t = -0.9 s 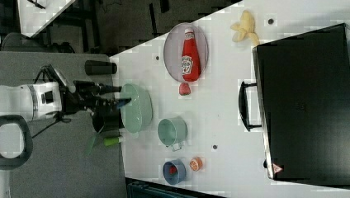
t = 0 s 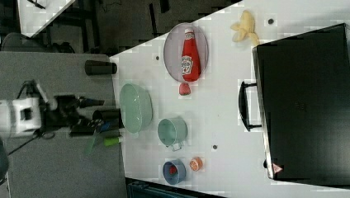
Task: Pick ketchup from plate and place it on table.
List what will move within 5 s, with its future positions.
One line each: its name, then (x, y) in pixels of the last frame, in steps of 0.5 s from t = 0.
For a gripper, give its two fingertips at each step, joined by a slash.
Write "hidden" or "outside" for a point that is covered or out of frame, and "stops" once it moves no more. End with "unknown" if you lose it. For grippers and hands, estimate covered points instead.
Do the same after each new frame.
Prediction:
red ketchup bottle: (190, 57) (190, 57) (190, 57) (190, 57) (190, 55) (189, 53) (188, 51) (169, 51) (149, 51) (160, 67) (185, 92)
black robot gripper: (104, 102)/(109, 125) (130, 91)/(136, 107) (156, 79)/(162, 89) (181, 67)/(188, 70) (185, 65)/(192, 67) (187, 64)/(195, 65) (190, 62)/(197, 63) (172, 64)/(179, 65) (152, 67)/(160, 67) (162, 83)/(170, 84) (186, 106)/(193, 108)

